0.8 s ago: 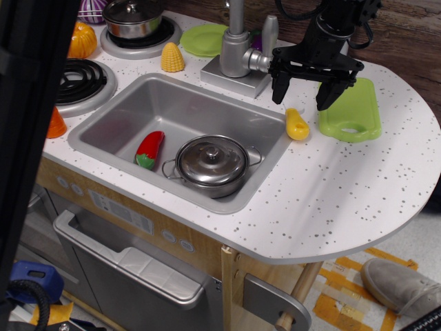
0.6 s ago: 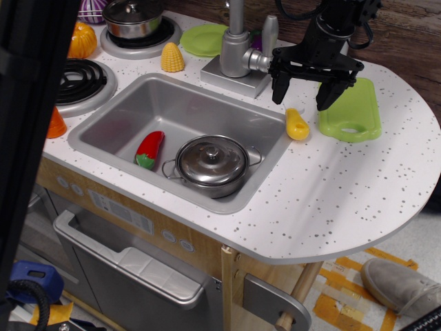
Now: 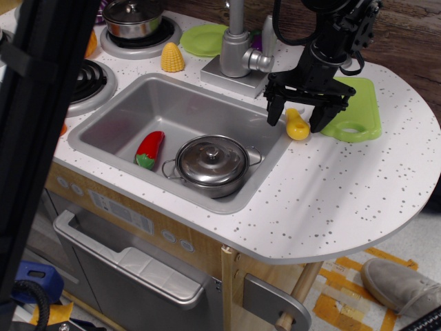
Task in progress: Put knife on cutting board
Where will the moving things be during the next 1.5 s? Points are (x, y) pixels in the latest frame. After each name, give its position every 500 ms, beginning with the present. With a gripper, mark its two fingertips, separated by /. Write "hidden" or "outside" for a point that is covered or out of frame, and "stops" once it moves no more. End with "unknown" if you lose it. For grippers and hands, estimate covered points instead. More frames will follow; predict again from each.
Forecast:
toy knife with yellow handle: (296, 119) (298, 117) (310, 111) (319, 106)
black robot gripper: (271, 125)/(314, 132) (278, 129)/(315, 135) (292, 124)/(325, 128) (304, 119)/(332, 123)

